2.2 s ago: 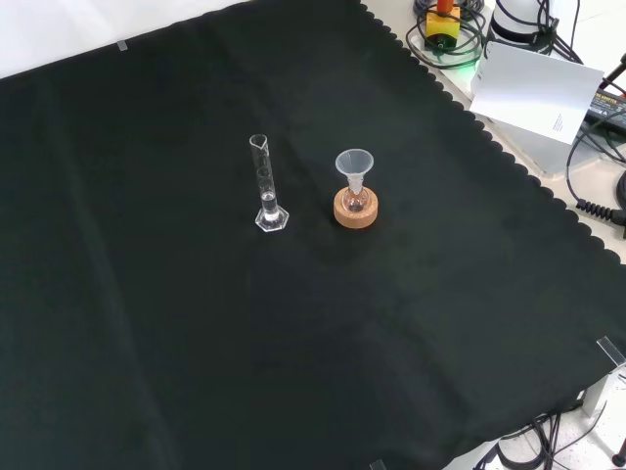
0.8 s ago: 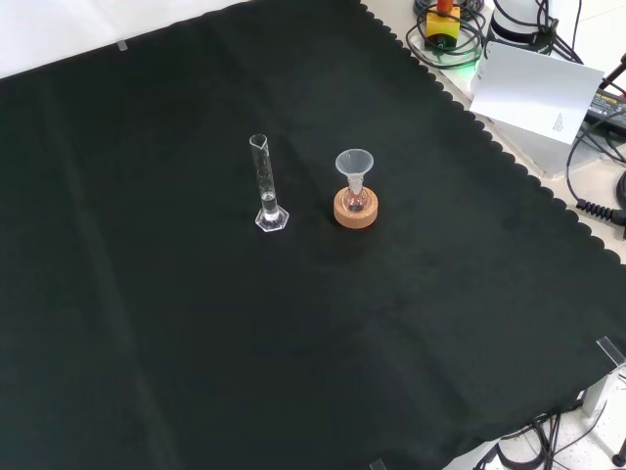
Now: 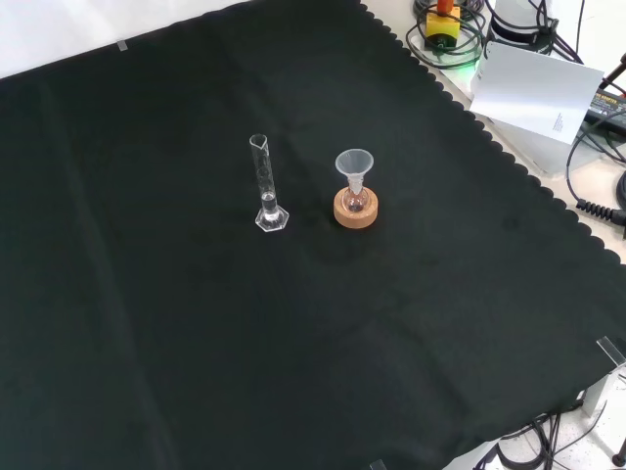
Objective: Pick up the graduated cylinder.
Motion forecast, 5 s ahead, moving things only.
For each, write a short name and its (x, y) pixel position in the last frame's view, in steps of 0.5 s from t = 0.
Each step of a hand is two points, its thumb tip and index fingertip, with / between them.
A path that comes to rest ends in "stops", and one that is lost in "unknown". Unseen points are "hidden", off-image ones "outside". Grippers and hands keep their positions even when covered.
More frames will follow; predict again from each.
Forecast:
white and black robot hand: outside (284, 43)/(219, 36) (289, 75)/(224, 71) (289, 88)/(223, 81) (292, 107)/(226, 101) (300, 136)/(234, 136) (300, 152)/(235, 154) (296, 161)/(233, 166) (293, 165)/(235, 172) (291, 167)/(239, 173) (290, 168)/(244, 173)

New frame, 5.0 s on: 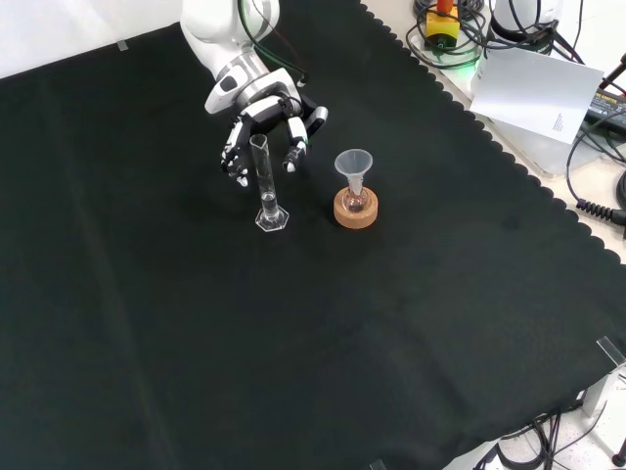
white and black robot hand: (290, 168)/(244, 173) (293, 173)/(248, 177) (292, 178)/(252, 180) (290, 181)/(252, 182) (290, 183)/(253, 183) (290, 183)/(255, 183) (289, 182)/(256, 182) (287, 181)/(253, 181) stops

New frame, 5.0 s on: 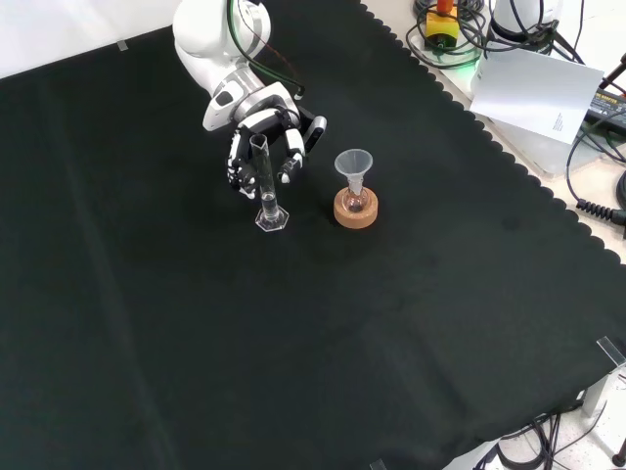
white and black robot hand: (284, 180)/(252, 181) (282, 183)/(257, 183) (280, 185)/(262, 185) (276, 187)/(263, 188) (281, 189)/(264, 193) (283, 194)/(262, 197) (284, 187)/(257, 188) (284, 186)/(256, 187) (285, 184)/(257, 186) (284, 181)/(258, 182) (281, 174)/(256, 176)

